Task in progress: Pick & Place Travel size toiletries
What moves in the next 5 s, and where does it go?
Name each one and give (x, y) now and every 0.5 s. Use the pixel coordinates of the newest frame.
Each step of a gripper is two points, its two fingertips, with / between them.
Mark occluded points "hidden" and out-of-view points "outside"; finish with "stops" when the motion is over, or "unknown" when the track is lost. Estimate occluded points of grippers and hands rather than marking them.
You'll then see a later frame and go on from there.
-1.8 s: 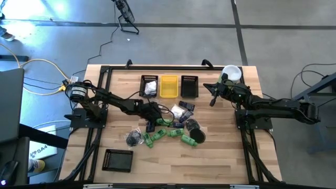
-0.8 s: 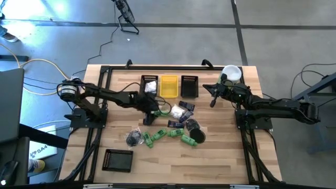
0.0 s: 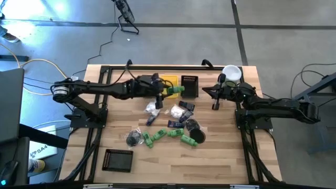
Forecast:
robot's right gripper: (202, 88)/(202, 88) (197, 88)/(197, 88) (187, 86)/(187, 86) (185, 85)/(185, 84) (184, 91)/(185, 82) (182, 92)/(182, 83) stops

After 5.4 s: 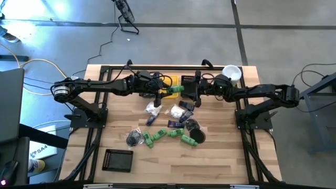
small green bottle: (175, 89) (175, 89) (175, 90) (175, 90) (175, 91) (175, 91) (175, 91) (175, 91) (175, 91) (179, 88) (192, 80)
robot's left gripper: (172, 88)/(172, 94) (172, 88)/(172, 94) (172, 88)/(172, 94) (171, 89)/(171, 95) (171, 89)/(171, 95) (171, 89)/(171, 95) (171, 89)/(171, 95) (171, 86)/(172, 95) (171, 83)/(172, 93) (163, 78)/(166, 88) (161, 78)/(165, 87)
robot's right gripper: (181, 93)/(181, 84) (181, 93)/(181, 85) (181, 92)/(181, 85) (180, 93)/(180, 87) (180, 92)/(180, 87) (180, 91)/(180, 88) (180, 91)/(180, 88) (180, 91)/(180, 88) (180, 91)/(180, 88) (182, 87)/(182, 84) (190, 80)/(192, 78)

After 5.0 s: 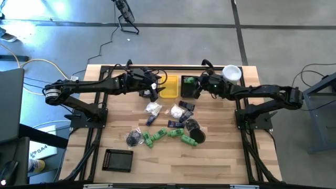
small green bottle: (192, 80) (195, 81) (195, 83) (194, 86) (194, 88) stops
robot's left gripper: (161, 78)/(165, 87) (161, 77)/(165, 87) (161, 78)/(165, 87) (161, 78)/(165, 87) (161, 78)/(165, 87) (164, 83)/(167, 89) (165, 85)/(166, 87) (160, 89)/(160, 89) (153, 91)/(153, 91) stops
robot's right gripper: (190, 80)/(192, 78) (192, 82)/(193, 79) (191, 82)/(193, 80) (189, 85)/(193, 80) (188, 84)/(189, 82) (188, 87)/(188, 86) (186, 91)/(186, 90) (184, 92)/(184, 92) (183, 94)/(183, 94) (185, 106)/(185, 106) (184, 118)/(184, 118)

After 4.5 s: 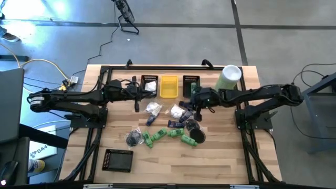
dark blue tube: (186, 117) (186, 117) (186, 117) (186, 117) (185, 115) (185, 115) (185, 115) (185, 115) (183, 110) (178, 99) (178, 88)
robot's right gripper: (185, 106)/(185, 106) (184, 118)/(184, 118) (180, 120)/(180, 120) (184, 123)/(183, 116) (185, 120)/(184, 114) (186, 122)/(185, 116) (186, 121)/(185, 117) (186, 120)/(185, 117) (182, 115)/(181, 112) (173, 101)/(174, 97) (174, 88)/(175, 85)

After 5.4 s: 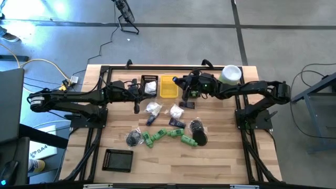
dark blue tube: (178, 81) (174, 82) (172, 83) (170, 85) (168, 86) (169, 88) stops
robot's right gripper: (175, 83)/(176, 80) (170, 83)/(171, 80) (162, 80)/(163, 77) (165, 83)/(166, 81) (165, 86)/(166, 83) (165, 86)/(167, 82) (165, 81)/(166, 77) (166, 79)/(166, 78) (166, 80)/(166, 79) stops

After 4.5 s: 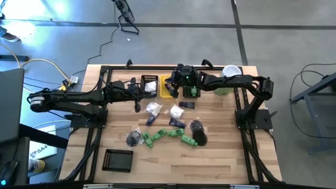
robot's right gripper: (165, 80)/(166, 80) (165, 82)/(166, 81) (169, 83)/(169, 82) (171, 87)/(171, 86) (172, 78)/(172, 77) (176, 79)/(176, 79) (173, 88)/(173, 87) (177, 94)/(177, 94) (188, 109)/(188, 109) (202, 124)/(202, 124) (207, 129)/(210, 126)

